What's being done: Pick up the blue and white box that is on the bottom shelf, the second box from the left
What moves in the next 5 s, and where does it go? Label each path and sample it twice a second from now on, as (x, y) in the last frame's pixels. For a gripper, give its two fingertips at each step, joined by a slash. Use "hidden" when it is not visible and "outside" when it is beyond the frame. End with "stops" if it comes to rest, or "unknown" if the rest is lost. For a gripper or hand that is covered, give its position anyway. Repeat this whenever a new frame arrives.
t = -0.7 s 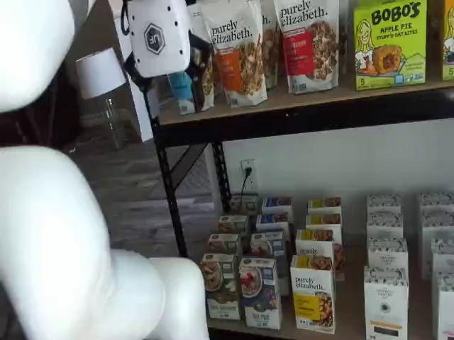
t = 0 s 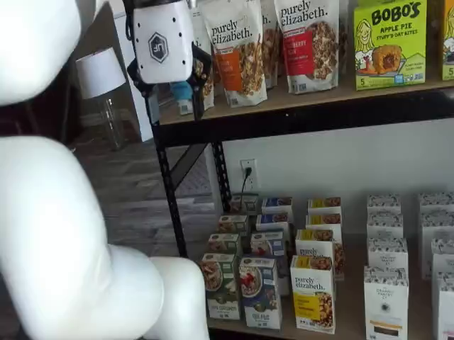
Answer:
gripper: (156, 116)/(196, 114) (168, 142)/(206, 140) (176, 172)/(211, 171) (186, 191)/(218, 190) (195, 210)/(226, 209) (202, 230)/(232, 230) (202, 244)/(231, 246) (201, 249)/(230, 252) (204, 246)/(231, 248) (208, 250)/(235, 251) (214, 257)/(240, 258)

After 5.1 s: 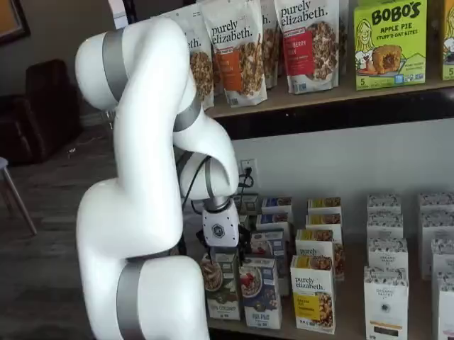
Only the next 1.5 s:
gripper: (215, 259)/(242, 259) (224, 264)/(250, 264) (230, 262)/(256, 262) (235, 262)/(260, 261)

